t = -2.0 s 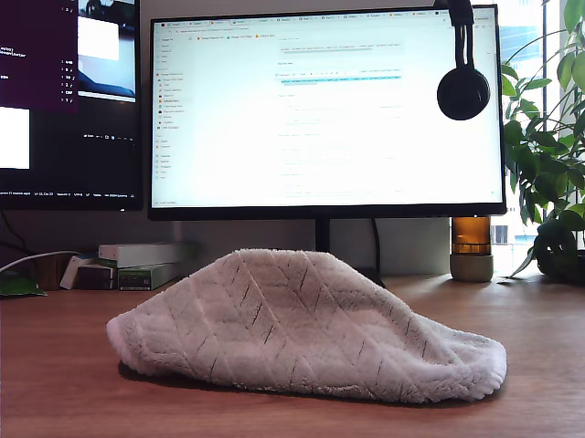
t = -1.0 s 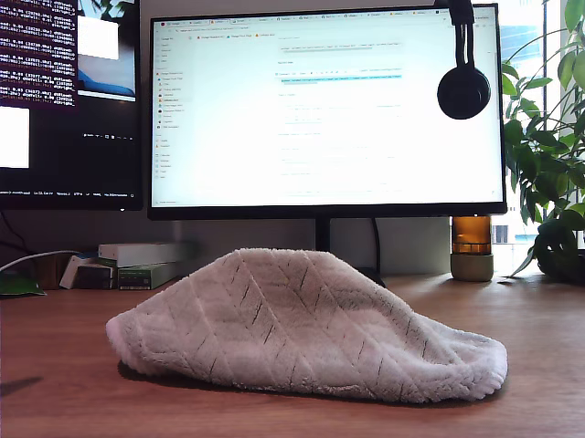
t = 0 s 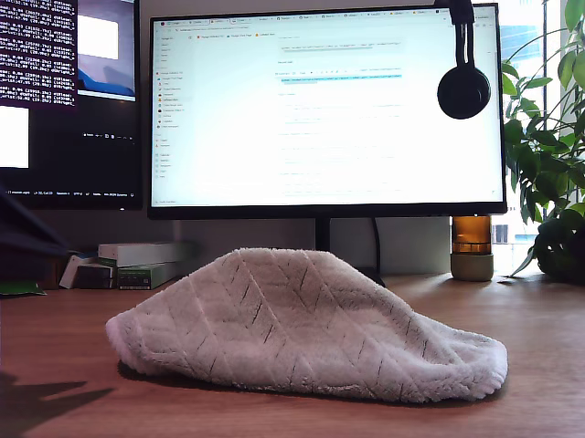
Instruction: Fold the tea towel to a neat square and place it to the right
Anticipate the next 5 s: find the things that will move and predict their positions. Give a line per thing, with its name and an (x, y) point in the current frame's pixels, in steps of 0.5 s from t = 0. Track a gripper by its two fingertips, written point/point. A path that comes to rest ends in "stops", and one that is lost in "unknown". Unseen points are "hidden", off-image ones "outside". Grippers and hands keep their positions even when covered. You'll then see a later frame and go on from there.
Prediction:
pale pink tea towel: (300, 328) (300, 328) (311, 328) (323, 327) (331, 311) (334, 307) (333, 310) (333, 312) (333, 315) (330, 319) (330, 322)
left gripper: (68, 250)/(44, 276) (116, 307)/(95, 335) (171, 310)/(154, 336) (204, 269)/(192, 281) (255, 191)/(247, 200) (270, 173)/(263, 181) (257, 187)/(251, 194) (245, 201)/(240, 208) (232, 215)/(228, 222) (205, 244)/(200, 251) (186, 274)/(174, 283)
right gripper: outside (554, 230)/(567, 243) (539, 228)/(549, 243) (535, 239)/(544, 262) (487, 277)/(503, 301) (463, 292)/(482, 316) (463, 295)/(481, 318) (462, 297)/(481, 320) (462, 299)/(481, 322) (459, 296)/(480, 322) (457, 296)/(478, 322)

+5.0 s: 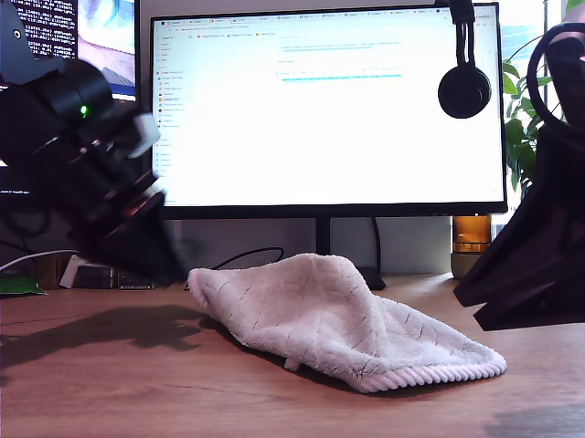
pale pink tea towel: (330, 322) (330, 322) (330, 322) (330, 322) (330, 322) (329, 311) (326, 285) (329, 270) (331, 255) stops
left gripper: (186, 274)/(174, 283) (197, 314)/(189, 321) (206, 323)/(199, 330) (234, 287)/(226, 297) (246, 283)/(238, 293) (251, 289)/(243, 299) (252, 308)/(243, 318) (286, 285)/(262, 294) (319, 261)/(282, 270) (327, 262)/(295, 270) (336, 263)/(308, 270)
right gripper: (457, 296)/(478, 322) (464, 300)/(477, 313) (457, 294)/(466, 307) (426, 327)/(437, 360) (386, 349)/(394, 381) (350, 324)/(356, 348) (298, 238)/(304, 245) (309, 201)/(316, 208) (320, 163)/(327, 170) (323, 163)/(330, 170) (326, 163)/(333, 170)

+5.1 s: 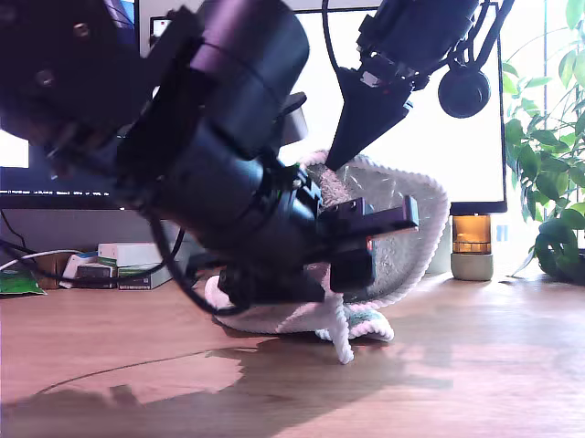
pale pink tea towel: (333, 255) (334, 256) (339, 260) (330, 270) (282, 295) (227, 331) (211, 357) (218, 371) (225, 373) stops
left gripper: (336, 263)/(309, 270) (326, 282)/(312, 287) (295, 317)/(286, 324) (213, 308)/(204, 314) (131, 312)/(120, 318) (26, 321)/(14, 328) (0, 351)/(0, 360) outside outside (158, 240)/(149, 246) (180, 240)/(172, 248)
right gripper: (326, 163)/(334, 170) (327, 164)/(334, 171) (336, 170)/(344, 177) (346, 194)/(354, 200) (321, 241)/(329, 248) (275, 321)/(286, 329) (242, 369)/(254, 379) (295, 382)/(308, 392) (310, 304)/(325, 313) (351, 272)/(362, 279) (318, 249)/(325, 255)

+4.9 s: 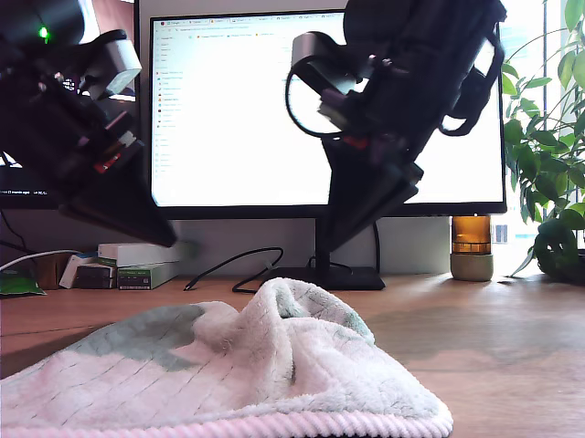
left gripper: (176, 238)/(169, 245) (209, 261)/(203, 267) (209, 289)/(202, 296) (200, 318)/(192, 326) (187, 324)/(179, 331) (165, 326)/(156, 332) (157, 327)/(149, 333) (191, 292)/(183, 300) (225, 258)/(218, 266) (236, 302)/(228, 312) (248, 346)/(238, 357)
right gripper: (321, 246)/(328, 253) (293, 271)/(301, 278) (303, 309)/(313, 316) (322, 350)/(335, 358) (333, 362)/(346, 370) (365, 360)/(378, 367) (350, 308)/(358, 316) (352, 282)/(360, 289) (355, 256)/(362, 263) (350, 278)/(358, 285) (344, 300)/(354, 307)

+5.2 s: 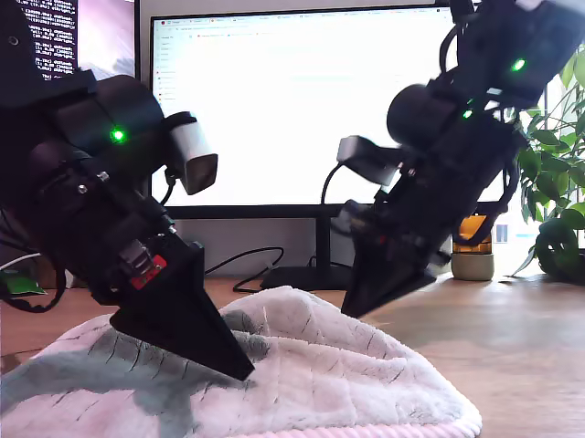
left gripper: (253, 368)/(243, 380) (251, 379)/(240, 390) (244, 393)/(233, 402) (241, 398)/(230, 407) (243, 400)/(231, 408) (256, 348)/(247, 357) (245, 253)/(238, 263) (219, 160)/(211, 169) (158, 165)/(149, 175) (98, 162)/(89, 173) (47, 149)/(36, 161)
right gripper: (342, 311)/(352, 318) (337, 310)/(349, 318) (335, 310)/(349, 318) (348, 309)/(362, 317) (357, 295)/(366, 302) (348, 275)/(355, 282) (340, 232)/(347, 238) (342, 182)/(349, 189) (396, 161)/(404, 170) (456, 164)/(465, 173) (503, 201)/(514, 212)

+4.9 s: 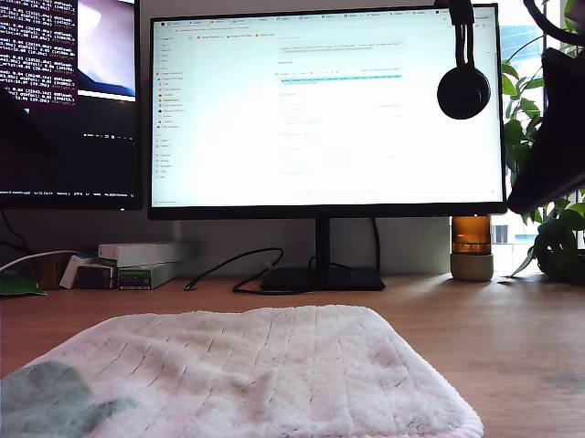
pale pink tea towel: (235, 376) (235, 376) (235, 376) (235, 376) (235, 376) (235, 376) (233, 378) (227, 368) (225, 343) (227, 318) (229, 301)
left gripper: (58, 150)/(49, 160) (21, 149)/(5, 163) outside outside outside outside (4, 384)/(1, 396) (43, 291)/(27, 301) (97, 224)/(83, 233) (123, 177)/(110, 186) (142, 142)/(130, 151)
right gripper: (508, 203)/(519, 214) (491, 199)/(502, 209) (433, 250)/(452, 277) (398, 285)/(420, 323) (391, 294)/(413, 331) (367, 297)/(386, 337) (304, 291)/(319, 336) (288, 298)/(302, 333) (297, 341)/(306, 377) (353, 364)/(355, 423) (367, 351)/(367, 418)

